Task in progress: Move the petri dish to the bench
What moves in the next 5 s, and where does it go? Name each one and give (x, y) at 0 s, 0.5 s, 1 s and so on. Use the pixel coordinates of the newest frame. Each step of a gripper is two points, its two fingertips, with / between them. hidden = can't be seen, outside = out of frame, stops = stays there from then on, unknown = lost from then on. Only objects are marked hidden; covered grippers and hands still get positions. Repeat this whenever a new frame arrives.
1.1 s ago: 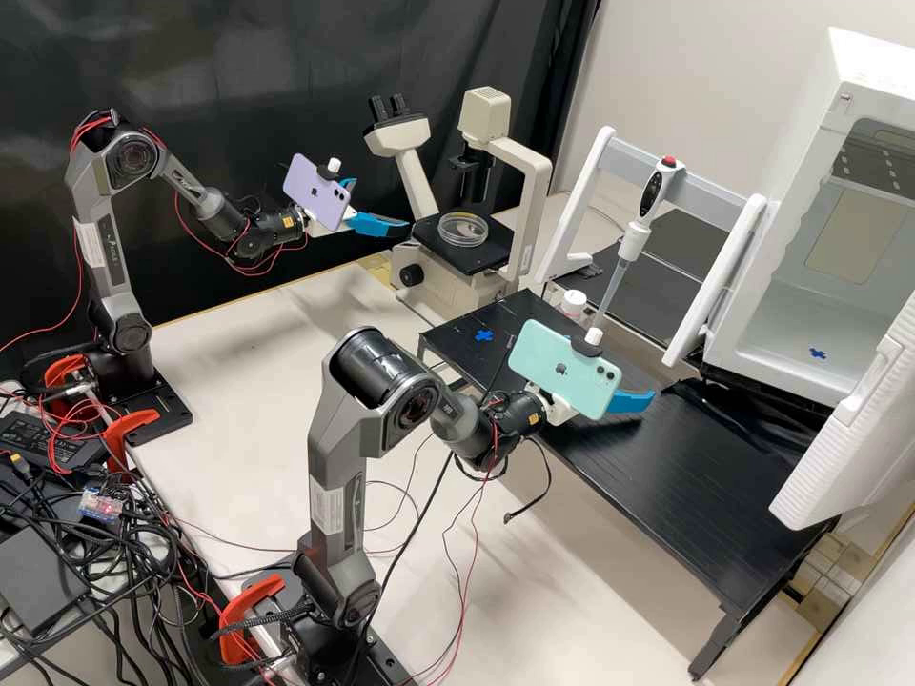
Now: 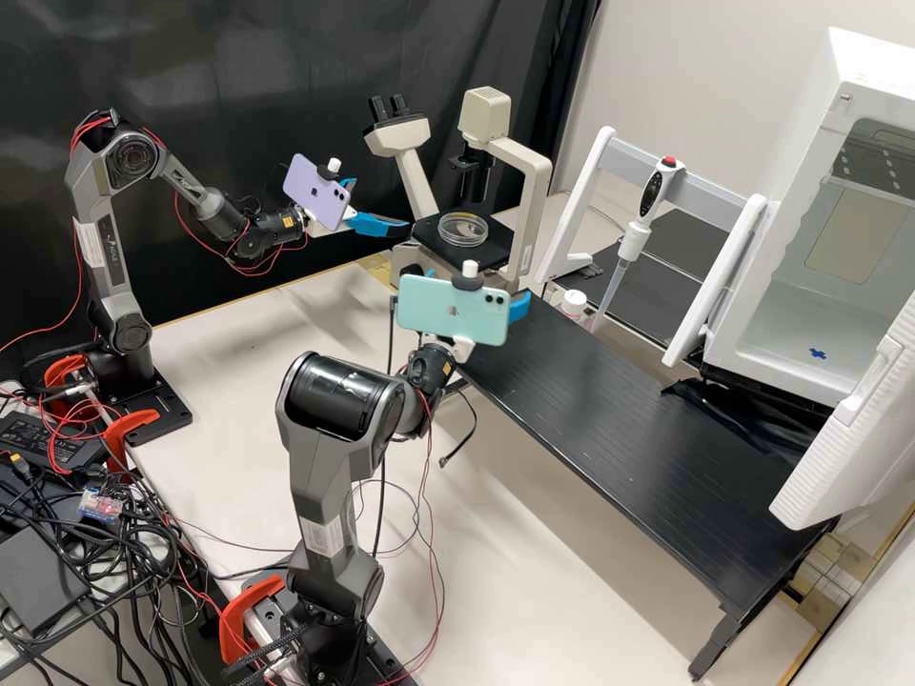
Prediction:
robot's right gripper: (533, 300)/(439, 274) (487, 226)/(392, 225) (491, 209)/(403, 211) (504, 204)/(420, 203) (512, 222)/(431, 214) (488, 246)/(451, 239) (485, 246)/(448, 241) (490, 249)/(453, 243) (492, 251)/(455, 243) (471, 252)/(432, 246) (469, 256)/(427, 249)

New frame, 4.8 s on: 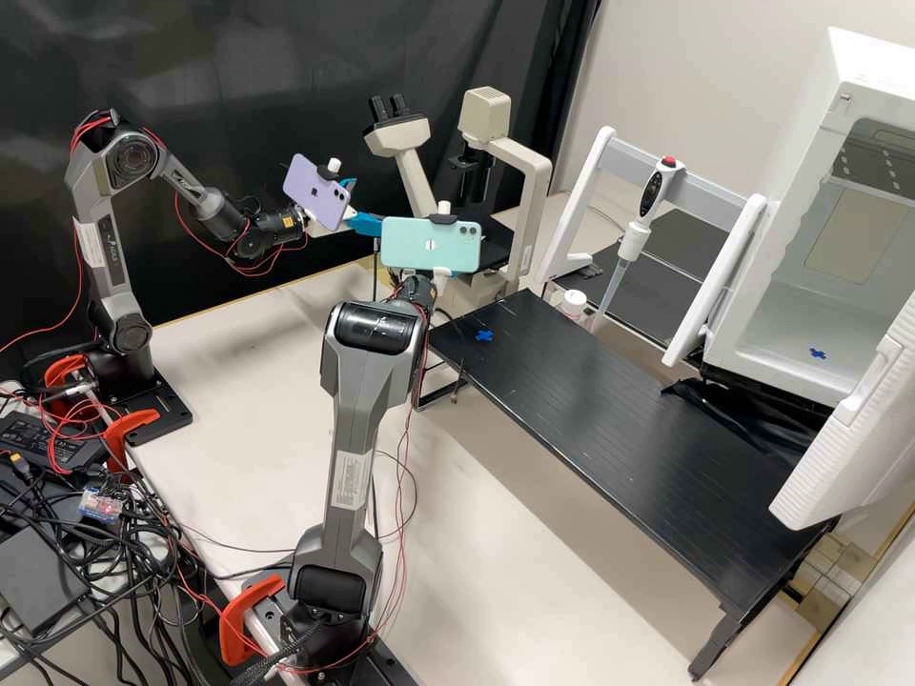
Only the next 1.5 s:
robot's right gripper: (462, 248)/(421, 242) (496, 277)/(453, 267) (503, 328)/(460, 317) (528, 343)/(434, 319)

